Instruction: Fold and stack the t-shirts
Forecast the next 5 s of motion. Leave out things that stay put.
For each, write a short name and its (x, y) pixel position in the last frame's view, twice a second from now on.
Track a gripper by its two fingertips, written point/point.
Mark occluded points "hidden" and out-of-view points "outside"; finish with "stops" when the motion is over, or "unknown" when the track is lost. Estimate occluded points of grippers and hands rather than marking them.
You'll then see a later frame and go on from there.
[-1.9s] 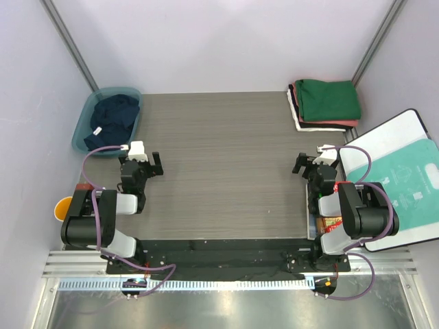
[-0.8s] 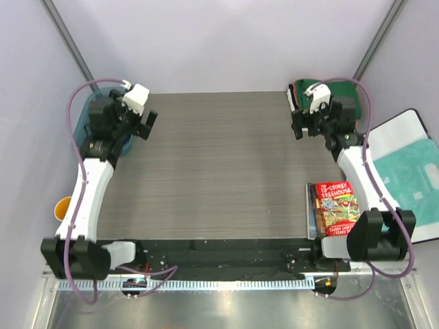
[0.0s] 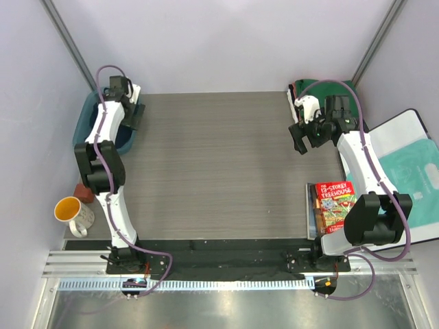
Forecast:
left gripper: (143, 105)/(118, 101) (137, 106)/(113, 104) (132, 112)/(110, 109) (127, 117)/(108, 114) (122, 120)/(109, 118) (117, 121)/(111, 120) (104, 95)/(100, 95) (117, 87)/(96, 87) (128, 98)/(102, 99) (124, 110)/(102, 112) (116, 114)/(110, 114)
right gripper: (303, 153)/(320, 143) (302, 151)/(319, 142) (299, 152)/(315, 142) (296, 152)/(312, 142) (294, 151)/(309, 140) (293, 151)/(307, 140) (292, 151)/(306, 141) (292, 154)/(306, 143) stops

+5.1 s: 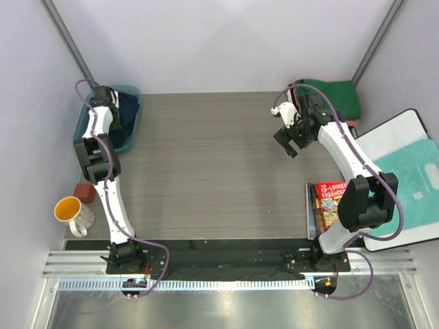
navy blue t-shirt: (115, 120) (116, 114) (172, 128) (212, 148) (212, 149) (212, 149) (216, 145) (222, 142) stops
left gripper: (115, 114)/(111, 114) (105, 91)/(102, 91) (176, 78)/(166, 79) (203, 80)/(187, 79) (187, 105)/(167, 100) (180, 123)/(158, 116) (180, 129)/(156, 121) (180, 131)/(156, 122) (177, 151)/(157, 137) (174, 159)/(156, 143) (167, 151)/(151, 137)
right gripper: (293, 157)/(305, 146) (292, 157)/(305, 146) (294, 154)/(306, 144) (285, 157)/(299, 150) (252, 172)/(274, 175) (240, 177)/(263, 182) (266, 162)/(270, 163) (263, 143)/(268, 144) (240, 161)/(256, 164) (226, 171)/(248, 176) (222, 171)/(245, 176)

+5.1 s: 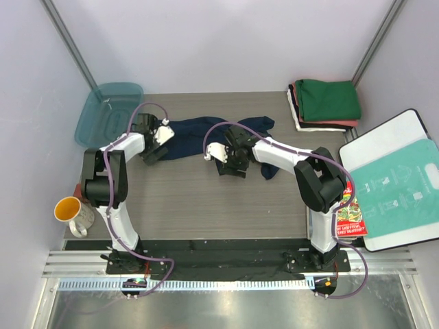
right gripper: (222, 171)/(244, 176) (216, 174)/(240, 178) (210, 176)/(234, 180) (212, 174)/(228, 176) (222, 156)/(232, 158) (235, 138)/(247, 140) (214, 162)/(236, 172) (208, 161)/(226, 175) (209, 165)/(226, 179) (220, 165)/(226, 169) (226, 161)/(230, 163)

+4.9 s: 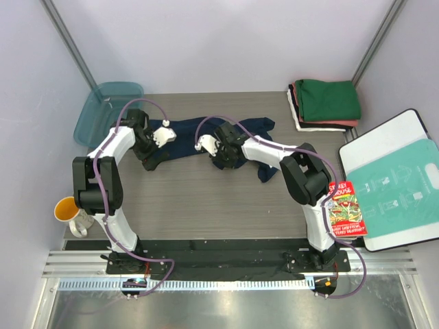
navy blue t-shirt: (220, 142) (227, 141) (233, 139) (237, 136) (239, 136) (239, 137) (236, 142) (233, 153) stops
left gripper: (168, 154)/(152, 140) (171, 157)/(156, 142) (175, 161)/(162, 143) (182, 164)/(171, 145) (183, 159)/(177, 147) (176, 154)/(174, 150) (160, 156)/(158, 152) (167, 145)/(164, 141) (182, 171)/(177, 155) (181, 198)/(177, 176) (184, 209)/(181, 186)
right gripper: (224, 165)/(228, 167) (237, 136)/(241, 138) (245, 114)/(249, 116) (245, 108)/(248, 109) (244, 106)/(247, 108) (246, 107)/(249, 108) (261, 115)/(265, 116) (261, 115)/(265, 116) (252, 108)/(256, 109) (252, 105)/(256, 107) (252, 103)/(256, 104)

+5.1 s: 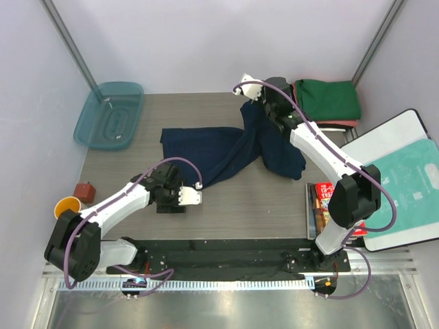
navy blue t-shirt: (235, 151) (235, 151) (235, 150) (241, 145) (242, 142) (239, 146) (236, 149) stops
left gripper: (185, 210)/(182, 188) (179, 201)/(178, 193) (178, 189)/(178, 185) (174, 164)/(173, 160) (165, 156)/(164, 152) (171, 163)/(169, 159) (178, 169)/(174, 163) (185, 165)/(175, 149) (185, 173)/(177, 155) (186, 182)/(180, 165) (186, 175)/(181, 158)

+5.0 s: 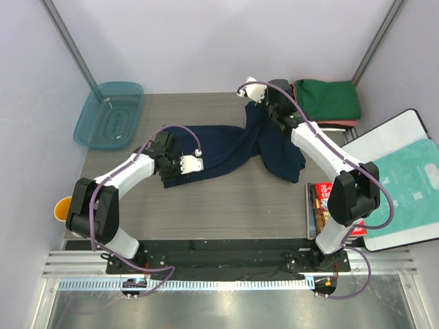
navy blue t-shirt: (236, 148) (236, 148) (236, 148) (236, 147) (237, 143) (237, 110) (235, 120) (227, 144) (225, 126) (226, 65) (211, 112)
left gripper: (186, 175)/(181, 158) (186, 175)/(182, 160) (186, 175)/(183, 164) (184, 172)/(183, 167) (179, 142)/(177, 138) (151, 105)/(149, 101) (131, 86)/(129, 83) (116, 65)/(112, 63) (123, 66)/(119, 63) (116, 68)/(112, 66) (154, 159)/(152, 155)
right gripper: (256, 103)/(260, 104) (255, 102)/(259, 104) (255, 102)/(259, 104) (255, 102)/(259, 104) (256, 100)/(260, 101) (275, 56)/(279, 57) (305, 36)/(309, 36) (329, 22)/(334, 21) (323, 30)/(328, 28) (341, 33)/(347, 31) (305, 134)/(309, 134)

